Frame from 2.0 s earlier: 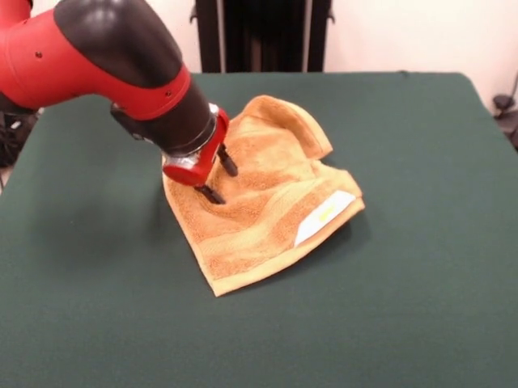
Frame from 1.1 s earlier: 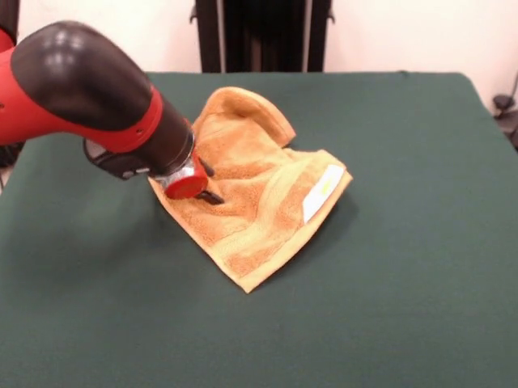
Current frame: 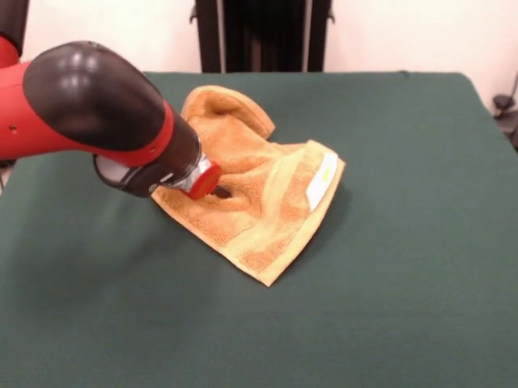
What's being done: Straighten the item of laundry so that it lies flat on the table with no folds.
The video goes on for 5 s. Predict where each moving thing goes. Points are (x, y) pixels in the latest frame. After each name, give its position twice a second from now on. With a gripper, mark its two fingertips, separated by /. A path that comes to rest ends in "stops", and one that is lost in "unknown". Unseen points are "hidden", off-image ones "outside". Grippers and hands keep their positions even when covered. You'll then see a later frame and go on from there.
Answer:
orange towel: (246, 182) (218, 180) (210, 179) (210, 179) (210, 179) (210, 179) (210, 176) (209, 169) stops
gripper: (208, 175)/(227, 191) (170, 147)/(184, 169) (123, 85)/(126, 114) (157, 53)/(148, 84) (282, 52)/(266, 82) (349, 132)/(330, 157) (330, 175)/(306, 192) (325, 173)/(298, 182) (325, 178)/(298, 184) (319, 177)/(306, 180) (315, 179)/(315, 179)

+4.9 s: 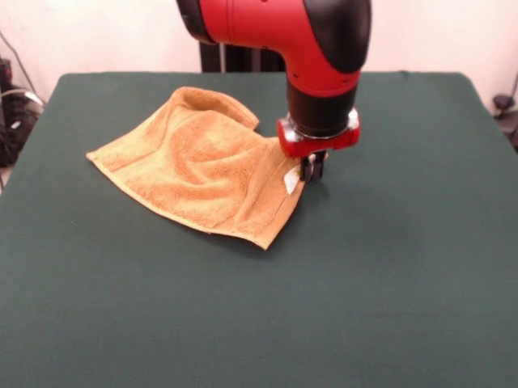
gripper: (315, 178)/(315, 178) (316, 180)/(316, 180) (317, 182)/(317, 182) (324, 186)/(324, 186) (325, 188)/(325, 188) (326, 189)/(326, 189) (326, 190)/(326, 190) (327, 192)/(327, 192) stops

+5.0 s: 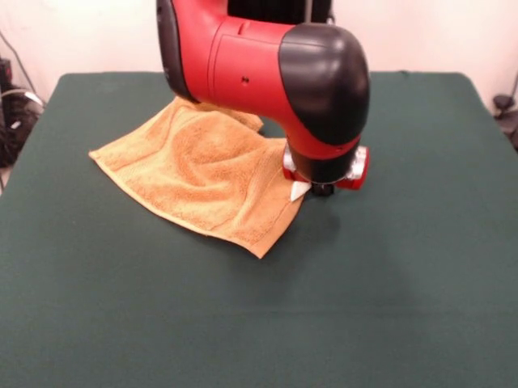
orange towel: (214, 170) (214, 170) (214, 170) (214, 170) (214, 170) (214, 171) (215, 171) (215, 171) (215, 172) (223, 173) (246, 172)
gripper: (327, 195)/(327, 195) (327, 195)/(327, 195) (327, 195)/(327, 195) (327, 195)/(327, 195) (327, 196)/(327, 196) (328, 196)/(328, 196) (328, 197)/(328, 197) (328, 197)/(328, 197) (329, 196)/(329, 196) (338, 200)/(338, 200) (347, 154)/(347, 154)

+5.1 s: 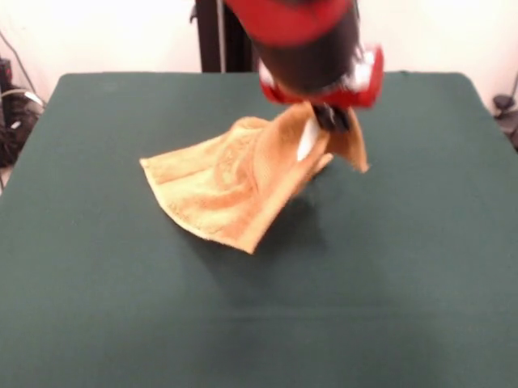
orange towel: (250, 172) (243, 135) (215, 196) (225, 210) (231, 218) (229, 221) (229, 221) (227, 218) (211, 205) (183, 207) (174, 211)
gripper: (339, 127)/(339, 127) (260, 72)/(260, 72) (207, 141)/(207, 141) (249, 174)/(249, 174) (277, 198)/(268, 196) (294, 210)/(260, 205) (317, 245)/(281, 239) (312, 262)/(279, 256) (238, 183)/(206, 180) (135, 112)/(101, 113) (145, 111)/(109, 112)

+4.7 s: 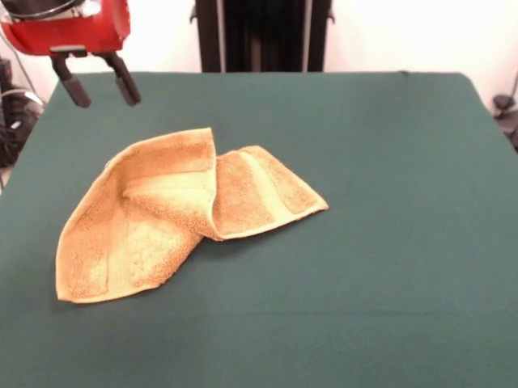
orange towel: (174, 211) (174, 211) (174, 211) (174, 211) (174, 211) (175, 212) (175, 213) (173, 212) (168, 211) (168, 213) (160, 201)
gripper: (130, 103)/(94, 104) (165, 125)/(128, 126) (224, 184)/(187, 187) (223, 192)/(189, 196) (215, 173)/(184, 177) (257, 191)/(225, 196) (323, 208)/(294, 214) (292, 196)/(261, 201) (247, 190)/(217, 193) (249, 201)/(219, 204) (236, 186)/(207, 188)

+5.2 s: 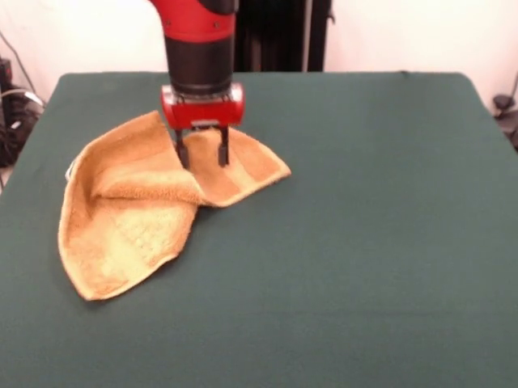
orange towel: (155, 194) (147, 179) (147, 175) (147, 175) (148, 176) (148, 176) (148, 176) (148, 176) (147, 176) (143, 174) (139, 177)
gripper: (228, 175)/(199, 177) (189, 123)/(162, 125) (157, 111)/(131, 113) (174, 114)/(150, 120) (195, 92)/(172, 102) outside/(169, 5) outside (329, 74)/(301, 89) (321, 114)/(297, 125) (269, 121)/(245, 129) (255, 120)/(231, 128)

